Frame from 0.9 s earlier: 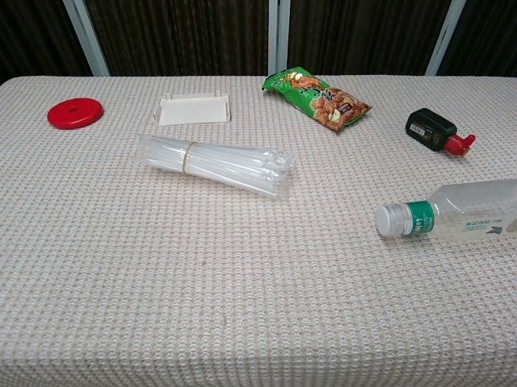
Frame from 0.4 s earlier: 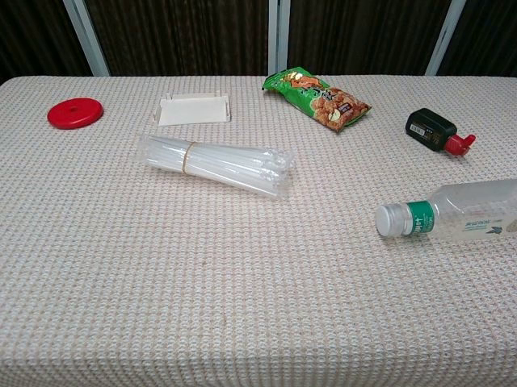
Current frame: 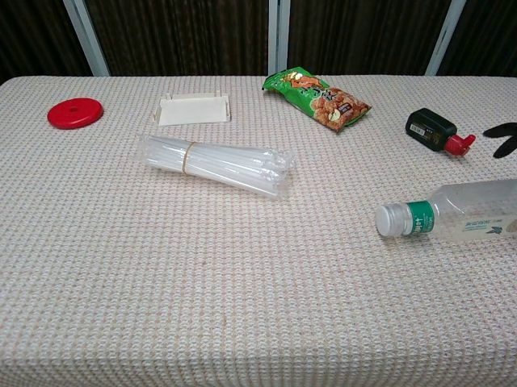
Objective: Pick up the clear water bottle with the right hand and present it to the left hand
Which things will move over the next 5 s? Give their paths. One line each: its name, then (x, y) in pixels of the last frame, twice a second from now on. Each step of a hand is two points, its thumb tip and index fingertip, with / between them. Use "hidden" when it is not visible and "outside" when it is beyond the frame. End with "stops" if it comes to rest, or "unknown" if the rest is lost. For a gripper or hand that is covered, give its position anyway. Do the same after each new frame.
clear plastic bottle with green label: (462, 212) (462, 212) (405, 161) (322, 122) (241, 107) (228, 105) (222, 117) (224, 111) (223, 116) stops
white bottle cap: (387, 220) (387, 220) (324, 146) (236, 85) (151, 58) (135, 55) (127, 70) (130, 62) (126, 69) stops
left robot hand: outside outside outside outside (81, 91)/(99, 0) (125, 84)/(141, 0) (134, 67)/(147, 0) (128, 80)/(146, 0) (127, 78)/(145, 0) (128, 85)/(145, 0) (132, 83)/(148, 0)
right robot hand: (515, 214)/(483, 134) (492, 240)/(449, 173) (428, 187)/(401, 130) (344, 147)/(329, 95) (268, 134)/(256, 82) (256, 133)/(243, 81) (249, 143)/(238, 92) (253, 139)/(241, 87) (250, 143)/(238, 92) stops

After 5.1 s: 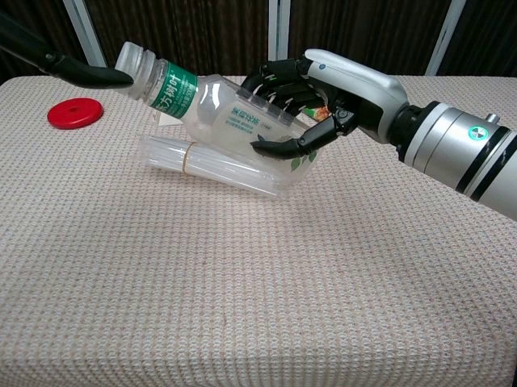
clear plastic bottle with green label: (223, 117) (225, 115) (224, 118) (224, 120) (226, 117) (227, 113) (230, 112) (231, 110) (244, 111) (325, 120) (386, 160)
white bottle cap: (127, 69) (129, 64) (127, 69) (126, 71) (130, 67) (132, 59) (134, 57) (135, 56) (129, 50) (99, 118) (91, 194)
left robot hand: (133, 81)/(149, 0) (132, 89)/(149, 0) (133, 88)/(149, 0) (132, 90)/(150, 0) (128, 99)/(152, 0) (126, 93)/(158, 0) (124, 80)/(158, 0) (125, 78)/(159, 0) (120, 71)/(151, 0) (90, 134)/(126, 67) (72, 200)/(113, 125)
right robot hand: (250, 143)/(238, 93) (253, 141)/(241, 90) (250, 144)/(239, 94) (250, 147)/(239, 96) (254, 144)/(243, 93) (254, 140)/(244, 89) (258, 139)/(248, 88) (260, 138)/(250, 86) (271, 137)/(259, 85) (345, 142)/(329, 93) (403, 178)/(380, 134)

